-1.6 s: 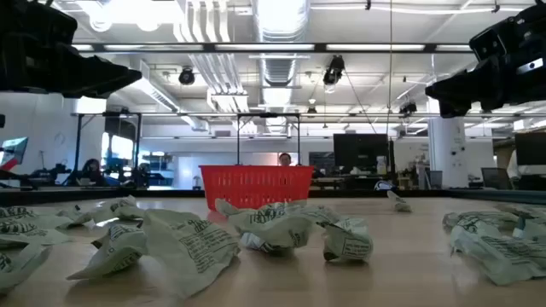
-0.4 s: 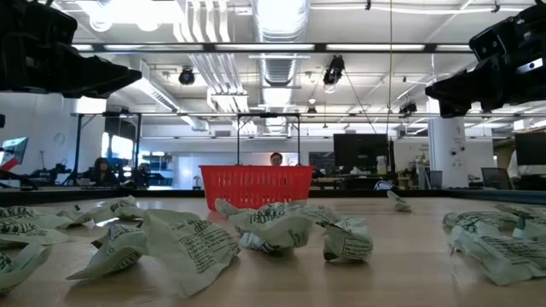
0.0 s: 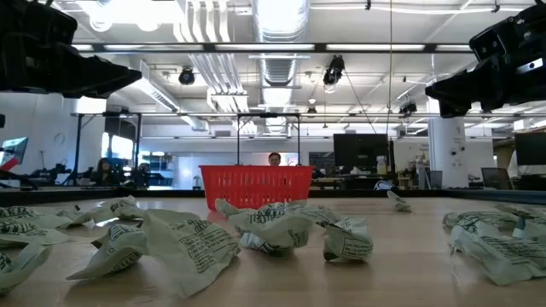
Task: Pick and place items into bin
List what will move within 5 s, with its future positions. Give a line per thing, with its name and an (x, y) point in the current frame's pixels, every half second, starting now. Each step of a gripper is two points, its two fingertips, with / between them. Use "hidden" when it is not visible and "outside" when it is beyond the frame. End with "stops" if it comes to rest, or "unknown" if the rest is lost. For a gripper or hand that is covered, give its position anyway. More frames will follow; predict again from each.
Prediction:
crumpled paper packet: (398, 202) (398, 202) (398, 202) (398, 202) (398, 202) (398, 202) (398, 202) (398, 202) (398, 202) (398, 202) (388, 196)
robot's left gripper: (137, 85)/(126, 83) (137, 85)/(126, 83) (137, 85)/(126, 83) (137, 85)/(126, 83) (137, 81)/(126, 70) (137, 79)/(126, 65) (141, 44)/(133, 31) (138, 29)/(131, 18) (143, 39)/(136, 29) (148, 50)/(142, 42) (148, 51)/(142, 43)
robot's right gripper: (431, 89)/(426, 92) (431, 89)/(426, 92) (431, 89)/(426, 92) (431, 89)/(426, 92) (428, 63)/(424, 68) (429, 43)/(424, 47) outside/(433, 4) (404, 89)/(401, 91) (402, 171)/(397, 174) (403, 201)/(396, 201) (395, 205)/(394, 205)

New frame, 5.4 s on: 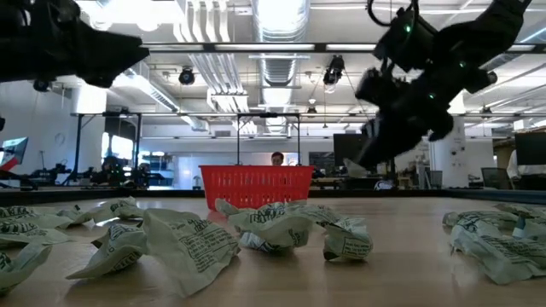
crumpled paper packet: (355, 168) (310, 110) (281, 139) hidden hidden hidden hidden hidden hidden hidden hidden
crumpled paper packet: (120, 206) (120, 206) (120, 206) (120, 206) (122, 205) (144, 179) (195, 135) (234, 118) hidden hidden hidden
crumpled paper packet: (522, 212) (522, 212) (522, 212) (522, 212) (522, 212) (522, 212) (522, 212) (521, 212) (519, 211) (517, 211) (467, 191)
robot's left gripper: (150, 65)/(144, 59) (159, 104)/(149, 103) (165, 153)/(148, 153) (153, 165)/(133, 164) (134, 209)/(111, 213) (135, 192)/(134, 192) (202, 127)/(202, 127) (229, 150)/(229, 150) (241, 158)/(238, 165) (240, 118)/(238, 126) (208, 109)/(204, 112)
robot's right gripper: (349, 166)/(349, 166) (308, 112)/(308, 112) (281, 143)/(281, 143) (277, 136)/(277, 134) (285, 124)/(284, 122) (313, 132)/(311, 132) (374, 170)/(370, 170) (445, 184)/(438, 184) (505, 179)/(489, 181) (525, 217)/(504, 213) (438, 191)/(437, 190)

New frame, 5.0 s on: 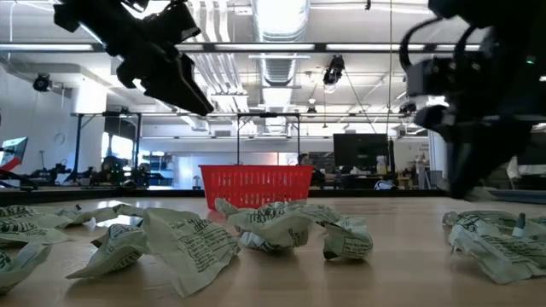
crumpled paper packet: (467, 191) (312, 106) hidden hidden hidden hidden hidden hidden hidden hidden hidden
crumpled paper packet: (113, 213) (113, 213) (118, 212) (124, 210) (136, 200) (176, 154) (235, 106) hidden hidden hidden hidden
crumpled paper packet: (321, 215) (321, 215) (321, 215) (321, 215) (321, 215) (321, 215) (321, 215) (321, 215) (321, 215) (327, 215) (303, 151)
robot's left gripper: (208, 109)/(204, 112) (171, 130)/(152, 126) (136, 177)/(107, 170) (134, 211)/(106, 211) (133, 207)/(132, 207) (172, 162)/(172, 162) (230, 115)/(230, 115) (236, 121)/(235, 129) stops
robot's right gripper: (438, 191)/(437, 190) (299, 107)/(299, 107) (270, 142)/(270, 141) (270, 137)/(269, 134) (314, 148)/(308, 145) (341, 168)/(331, 167) (328, 189)/(320, 186) (323, 206)/(315, 201) (322, 206)/(316, 202) (330, 212)/(330, 212) (305, 147)/(305, 147)

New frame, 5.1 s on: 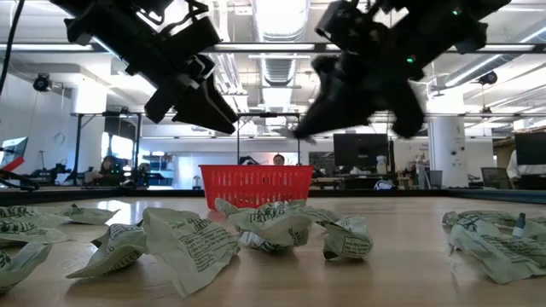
crumpled paper packet: (296, 135) (281, 143) hidden hidden hidden hidden hidden hidden hidden hidden hidden
crumpled paper packet: (87, 215) (87, 215) (87, 215) (87, 215) (87, 215) (107, 204) (220, 110) hidden hidden hidden hidden
crumpled paper packet: (480, 220) (480, 220) (480, 220) (480, 220) (480, 220) (480, 220) (480, 220) (480, 220) (480, 220) (451, 200) (403, 167)
robot's left gripper: (234, 120)/(232, 129) (203, 137)/(184, 135) (128, 176)/(101, 170) (115, 184)/(83, 179) (106, 213)/(81, 214) (116, 201)/(116, 201) (227, 107)/(227, 107) (241, 137)/(241, 138) (243, 131)/(240, 142) (243, 130)/(239, 142) (243, 121)/(240, 132)
robot's right gripper: (292, 131)/(292, 131) (283, 143)/(283, 143) (277, 144)/(277, 141) (275, 140)/(276, 137) (278, 144)/(278, 141) (288, 145)/(287, 141) (334, 133)/(330, 132) (361, 146)/(357, 146) (444, 162)/(430, 169) (461, 203)/(444, 202) (462, 220)/(453, 219)

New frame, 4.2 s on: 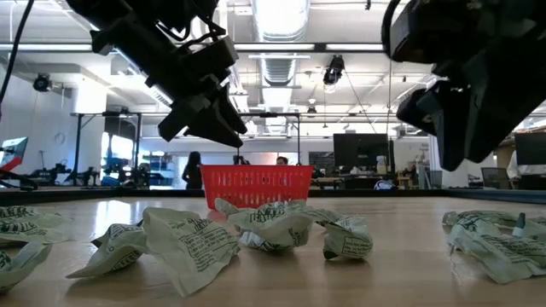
crumpled paper packet: (480, 220) (432, 187) (384, 154) (336, 120) (287, 120) hidden hidden hidden hidden hidden hidden
crumpled paper packet: (31, 214) (31, 214) (31, 214) (31, 214) (31, 214) (31, 214) (32, 213) (39, 207) (74, 182) (157, 128) hidden
robot's left gripper: (243, 131)/(239, 143) (243, 128)/(240, 140) (243, 114)/(239, 125) (198, 118)/(190, 124) (112, 157)/(89, 154) (62, 170)/(32, 165) (48, 209)/(15, 213) (33, 216)/(29, 216) (73, 192)/(73, 192) (157, 132)/(157, 132) (225, 121)/(225, 121)
robot's right gripper: (466, 162)/(446, 168) (467, 220)/(448, 217) (442, 212)/(441, 212) (316, 114)/(316, 113) (269, 117)/(269, 117) (269, 123)/(268, 123) (272, 126)/(270, 125) (290, 143)/(288, 142) (313, 156)/(309, 155) (335, 146)/(330, 146) (380, 156)/(374, 157)

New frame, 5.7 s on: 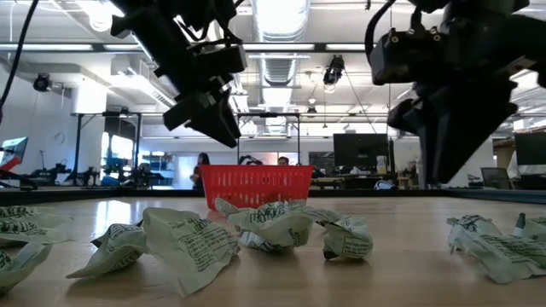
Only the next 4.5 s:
crumpled paper packet: (539, 226) (539, 226) (539, 226) (539, 226) (536, 224) (523, 216) (394, 141) (306, 124) hidden hidden
robot's left gripper: (236, 136)/(233, 144) (236, 135)/(233, 144) (236, 135)/(233, 144) (236, 135)/(234, 144) (236, 135)/(234, 144) (236, 135)/(233, 144) (222, 129)/(218, 137) (186, 132)/(177, 136) (162, 143)/(149, 147) (121, 153)/(96, 148)
robot's right gripper: (443, 181)/(436, 183) (517, 185)/(503, 187) (544, 196)/(528, 198) outside/(544, 210) outside/(536, 220) (519, 209)/(518, 209) (398, 137)/(398, 137) (306, 118)/(306, 118) (273, 138)/(273, 138) (272, 142)/(272, 139)

